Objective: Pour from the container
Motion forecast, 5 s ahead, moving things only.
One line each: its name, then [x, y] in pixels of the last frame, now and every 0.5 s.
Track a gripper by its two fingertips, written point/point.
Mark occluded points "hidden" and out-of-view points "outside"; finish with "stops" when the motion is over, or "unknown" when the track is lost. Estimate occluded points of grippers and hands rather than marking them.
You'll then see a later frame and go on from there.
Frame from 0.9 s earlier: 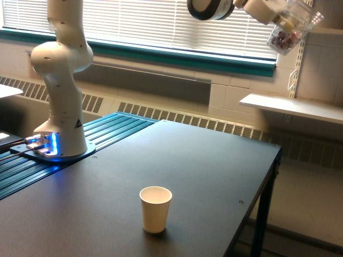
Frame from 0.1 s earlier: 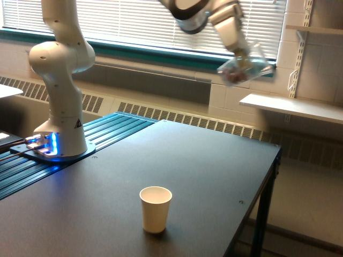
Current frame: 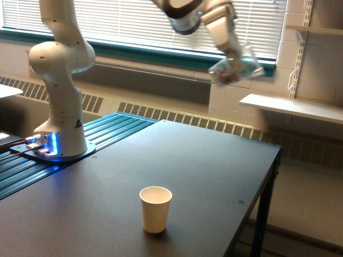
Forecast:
clear plastic cup: [236, 66] [187, 97] [154, 123] [136, 150] [142, 153] [149, 156] [152, 157] [153, 157] [154, 156] [155, 156] [156, 159]
white paper cup: [155, 209] [155, 209] [155, 209] [155, 209] [158, 210] [160, 212] [162, 213] stops
pile of wrapped candies: [225, 77] [178, 104] [145, 128] [130, 150] [137, 153] [144, 155] [148, 157] [149, 158] [150, 158] [153, 162] hidden
pink wrapped candy: [223, 78] [176, 104] [141, 128] [128, 148] [135, 149] [142, 151] [146, 153] [148, 155] [149, 157] [148, 167] [145, 206]
gripper: [238, 68]/[239, 68] [188, 97]/[190, 97] [151, 124]/[154, 124] [131, 148]/[134, 148] [135, 152]/[138, 152] [144, 153]/[147, 153] [146, 153]/[149, 153] [146, 153]/[149, 153] [148, 151]/[151, 151] [149, 151]/[152, 151] [148, 154]/[151, 154]

